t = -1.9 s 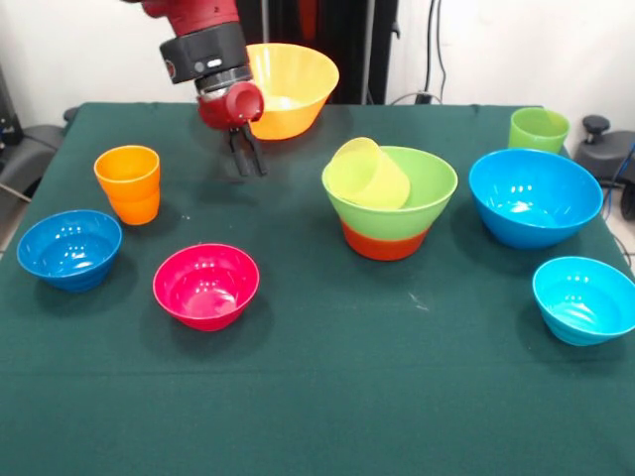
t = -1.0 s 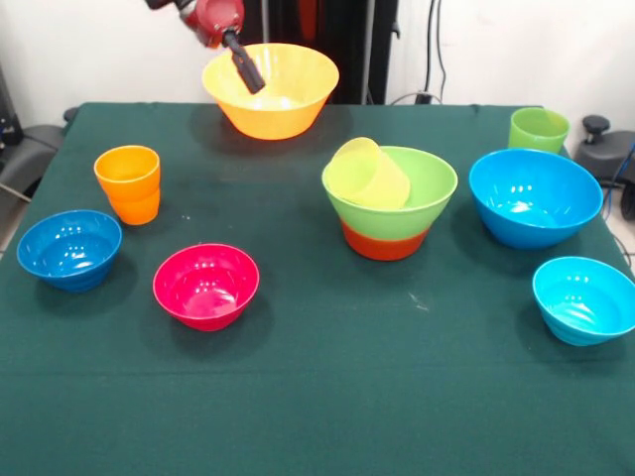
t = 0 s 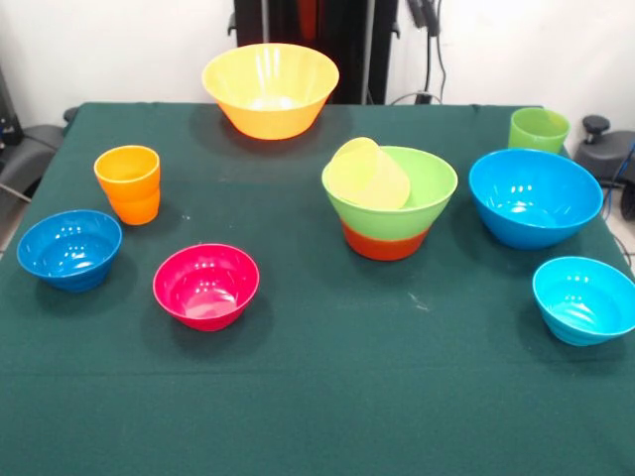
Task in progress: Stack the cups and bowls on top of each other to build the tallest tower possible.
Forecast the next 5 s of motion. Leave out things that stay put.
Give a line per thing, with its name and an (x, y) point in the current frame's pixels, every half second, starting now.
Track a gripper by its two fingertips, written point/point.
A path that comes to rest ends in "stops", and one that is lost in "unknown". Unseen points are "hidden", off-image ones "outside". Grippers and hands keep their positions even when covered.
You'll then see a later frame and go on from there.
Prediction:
gripper: (421, 22)/(432, 28) outside outside outside outside outside (277, 4)/(266, 2) (280, 20)/(275, 24) (292, 31)/(291, 39) (285, 39)/(281, 51) (291, 47)/(284, 62)

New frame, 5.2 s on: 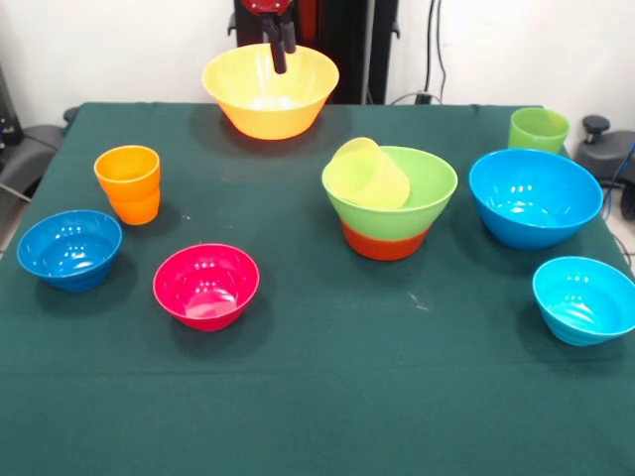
gripper: (290, 49)/(283, 64) (290, 49)/(283, 64) (286, 56)/(276, 69) (281, 64)/(263, 73) (299, 62)/(281, 70) (281, 78)/(273, 77) (278, 88)/(279, 85) (279, 109)/(279, 97) (281, 118)/(299, 107) (353, 39)/(355, 39) outside

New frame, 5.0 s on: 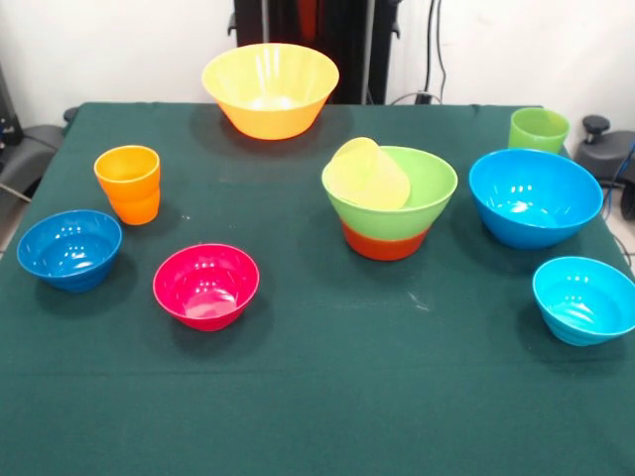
gripper: outside outside/(418, 11) outside/(439, 4) outside outside outside/(336, 8) outside/(328, 15) (339, 8)/(323, 31) (336, 17)/(320, 41) (336, 33)/(321, 56) (324, 87)/(309, 101)

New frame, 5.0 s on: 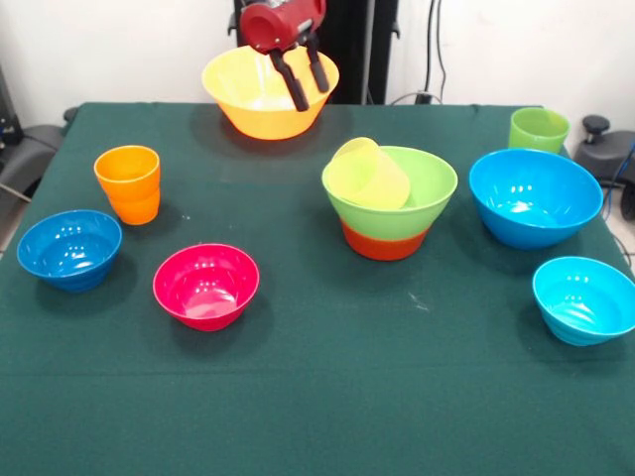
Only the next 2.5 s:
gripper: (325, 87)/(309, 101) (321, 103)/(308, 111) (330, 100)/(319, 107) (318, 91)/(310, 98) (291, 88)/(281, 96) (275, 87)/(262, 94)

